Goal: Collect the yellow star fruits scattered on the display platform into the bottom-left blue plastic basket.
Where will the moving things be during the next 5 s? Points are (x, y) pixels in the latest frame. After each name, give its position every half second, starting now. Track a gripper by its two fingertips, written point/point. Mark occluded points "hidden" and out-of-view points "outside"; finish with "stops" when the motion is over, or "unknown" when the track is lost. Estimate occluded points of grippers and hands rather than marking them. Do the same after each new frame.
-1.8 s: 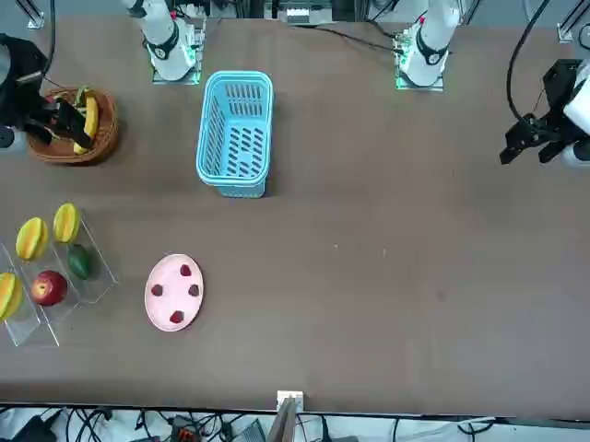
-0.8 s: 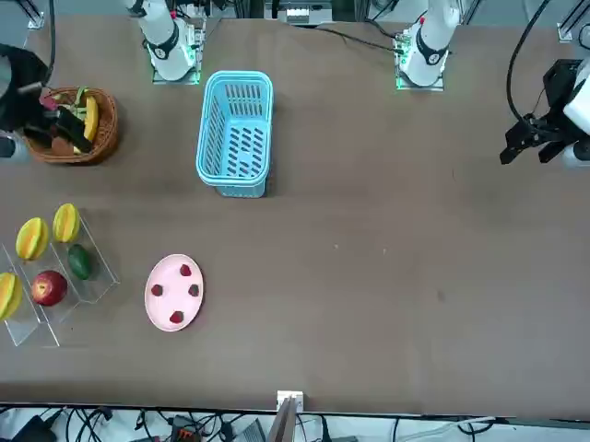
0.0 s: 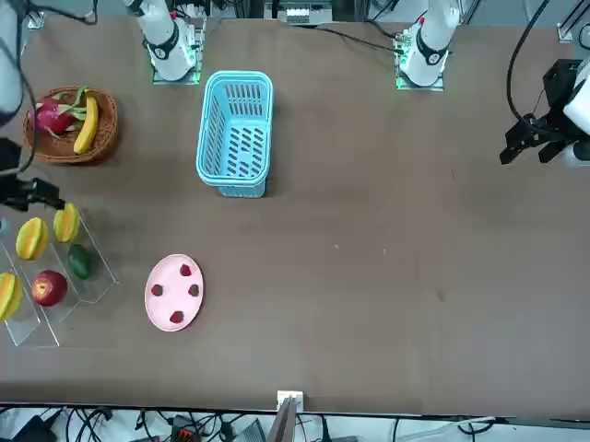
yellow star fruit: (6, 296) (6, 296) (6, 296) (6, 296) (6, 296) (6, 296) (6, 296) (7, 297) (26, 278) (90, 234) (154, 191)
left gripper: (64, 206)/(25, 209) (34, 238)/(11, 242) (10, 265)/(0, 271) (6, 276)/(0, 283) (11, 281)/(0, 291) (14, 286)/(0, 296) (10, 289)/(0, 297) (9, 288)/(0, 297) (28, 268)/(18, 278) (93, 225)/(82, 234) (158, 183)/(146, 190)

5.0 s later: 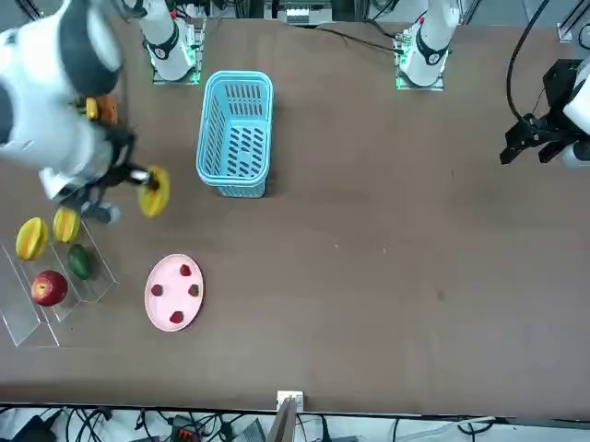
yellow star fruit: (154, 191) (190, 167) (226, 143) (253, 127) (250, 133) stops
left gripper: (158, 183)/(146, 190) (183, 163)/(165, 169) (209, 142)/(185, 147) (209, 136)/(179, 139) (132, 172)/(98, 169) (60, 204)/(30, 204) (18, 220)/(0, 223) (21, 236)/(2, 237) (28, 243)/(14, 238) (32, 244)/(25, 235) (33, 241)/(26, 234)

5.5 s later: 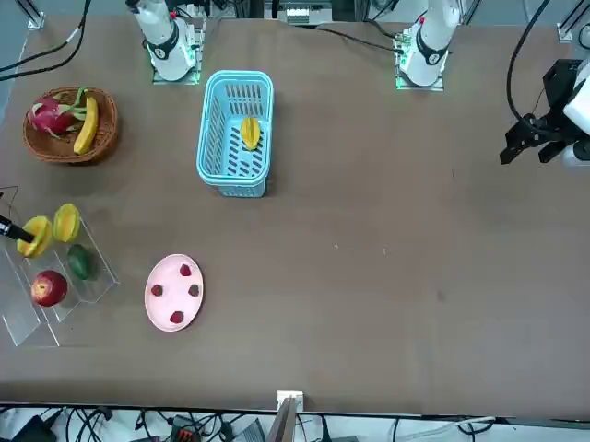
yellow star fruit: (35, 237) (61, 202) (139, 154) (177, 154) (215, 155) (233, 158) stops
left gripper: (33, 239)/(28, 232) (58, 209)/(52, 203) (141, 164)/(133, 153) (178, 149)/(163, 145) (216, 134)/(193, 138) (207, 130)/(178, 131) (118, 167)/(88, 161) (74, 201)/(49, 194) (65, 209)/(45, 203) (62, 210)/(45, 204) (67, 212)/(53, 208)

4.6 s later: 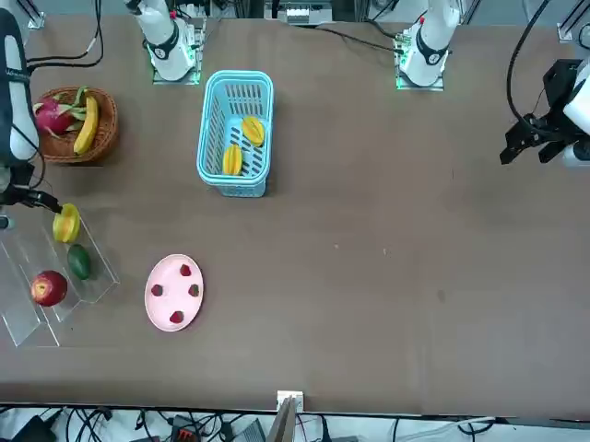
yellow star fruit: (66, 223) (66, 223) (66, 223) (66, 221) (65, 218) (63, 214) (84, 200) (143, 174) (200, 148) (221, 132) (240, 142)
left gripper: (61, 210)/(45, 204) (68, 212)/(54, 209) (71, 215)/(58, 213) (72, 215)/(59, 214) (69, 211)/(57, 211) (67, 208)/(55, 209) (86, 195)/(75, 195) (147, 165)/(135, 167) (209, 138)/(193, 141) (233, 124)/(213, 128) (239, 124)/(214, 128)

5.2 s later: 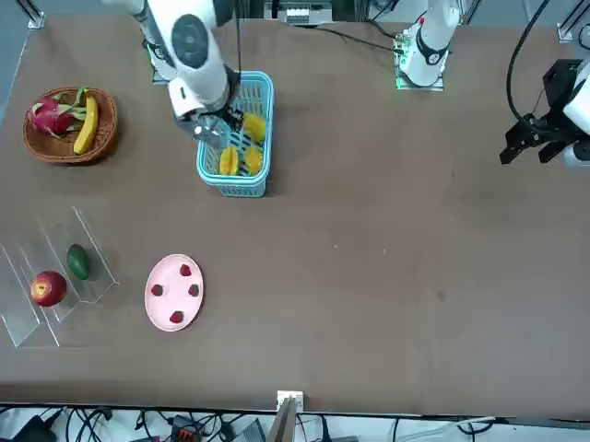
left gripper: (239, 129)/(210, 132) (190, 156)/(155, 149) (99, 161)/(55, 147) (82, 126)/(40, 118) (73, 101)/(31, 98) (84, 109)/(42, 105) (95, 116)/(53, 113) (94, 122)/(53, 119) (89, 133)/(49, 128) stops

